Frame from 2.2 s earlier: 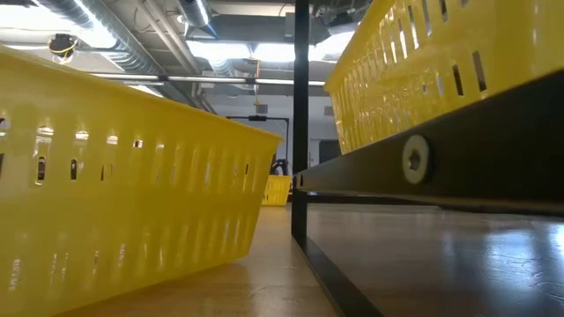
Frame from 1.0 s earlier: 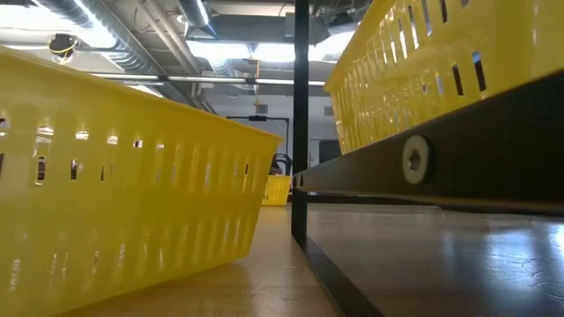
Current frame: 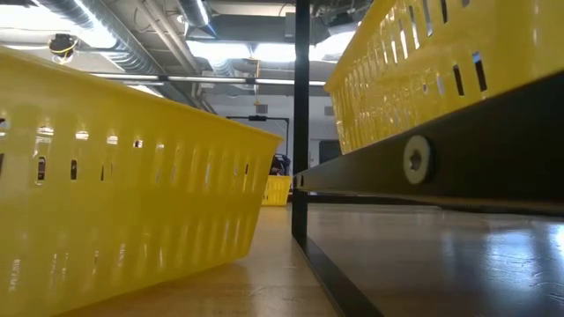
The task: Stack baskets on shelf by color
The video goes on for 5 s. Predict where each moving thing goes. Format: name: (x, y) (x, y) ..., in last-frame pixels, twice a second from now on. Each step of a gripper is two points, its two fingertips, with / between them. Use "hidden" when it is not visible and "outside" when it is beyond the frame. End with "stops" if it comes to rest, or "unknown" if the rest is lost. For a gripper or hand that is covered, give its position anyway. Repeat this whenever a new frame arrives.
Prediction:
yellow slotted plastic basket: (463, 69) (463, 69) (463, 69) (463, 69) (463, 69) (463, 69) (464, 69) (463, 70) (459, 71) (454, 72) (450, 74)

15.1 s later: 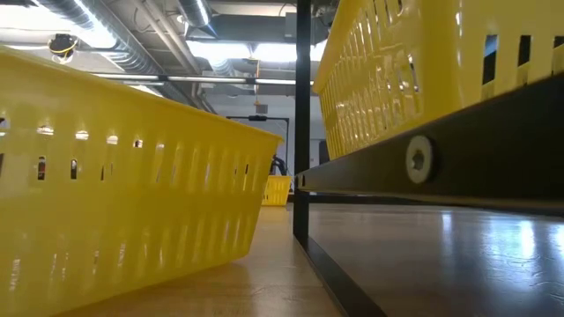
yellow slotted plastic basket: (447, 75) (447, 75) (432, 73) stops

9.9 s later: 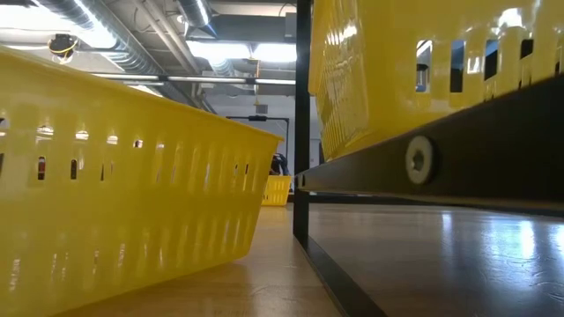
yellow slotted plastic basket: (119, 188) (119, 188) (119, 188) (119, 188) (119, 188) (119, 188) (127, 152) (123, 137) (109, 153) (107, 184) (103, 182)
black robot gripper: outside (181, 21)/(200, 27) (174, 35)/(190, 31) (154, 58)/(172, 60) (157, 97)/(179, 97) (160, 110)/(184, 108) (154, 90)/(177, 89) (145, 97)/(167, 97) (138, 134)/(160, 134) (122, 172)/(145, 172) (113, 178)/(137, 178)

